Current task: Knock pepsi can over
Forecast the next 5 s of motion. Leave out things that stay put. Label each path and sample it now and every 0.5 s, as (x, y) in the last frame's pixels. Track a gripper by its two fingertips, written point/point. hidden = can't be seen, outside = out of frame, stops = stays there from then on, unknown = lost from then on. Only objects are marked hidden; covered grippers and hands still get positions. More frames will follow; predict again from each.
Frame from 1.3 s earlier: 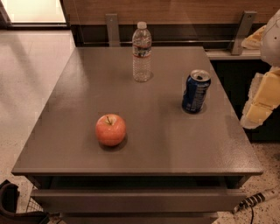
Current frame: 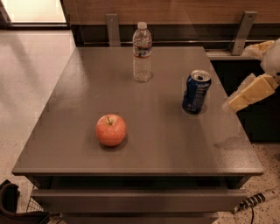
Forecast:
white robot gripper with yellow fingers: (224, 108)/(245, 50) (215, 107)/(244, 58) (211, 106)/(242, 63) (208, 108)/(239, 68) (203, 112)/(231, 73) (198, 112)/(225, 75) (189, 103)/(206, 79) (187, 98)/(202, 81) (185, 96)/(200, 82) (184, 95)/(198, 80) (184, 97)/(196, 80)

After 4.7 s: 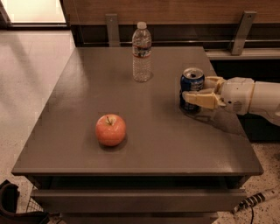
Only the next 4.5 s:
blue Pepsi can: (192, 90) (193, 92) (195, 94) (195, 98) (193, 101) (190, 105) (187, 109) stops
white robot gripper with yellow fingers: (183, 95)/(197, 80) (185, 98)/(196, 80) (186, 101)/(195, 82) (187, 105)/(193, 85) (186, 110)/(191, 89) (184, 115)/(188, 93) (183, 119)/(185, 98) (183, 120)/(184, 98) (185, 129)/(185, 92) (189, 136)/(187, 85)

